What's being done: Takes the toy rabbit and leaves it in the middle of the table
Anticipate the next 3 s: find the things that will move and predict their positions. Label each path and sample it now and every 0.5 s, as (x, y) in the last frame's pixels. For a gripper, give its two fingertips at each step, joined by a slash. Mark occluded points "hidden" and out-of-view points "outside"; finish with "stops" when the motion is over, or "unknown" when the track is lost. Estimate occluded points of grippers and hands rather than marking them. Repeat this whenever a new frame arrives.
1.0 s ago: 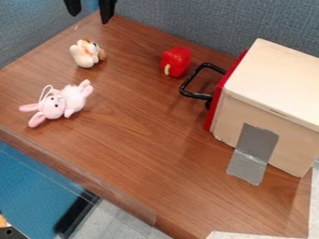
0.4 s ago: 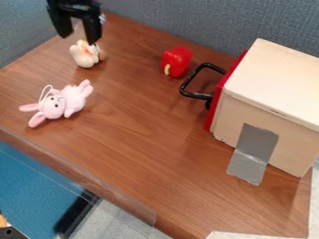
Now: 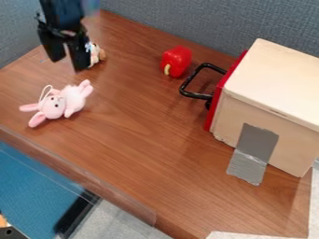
pink toy rabbit: (60, 103) (58, 102) (69, 103) (61, 97) (76, 101) (96, 108) (116, 114)
black robot gripper: (57, 60)/(80, 70) (51, 94)/(71, 111) (54, 98)/(77, 115) (53, 92)/(69, 101) (70, 96)/(83, 103) (91, 102)/(103, 109) (112, 109)/(123, 115)

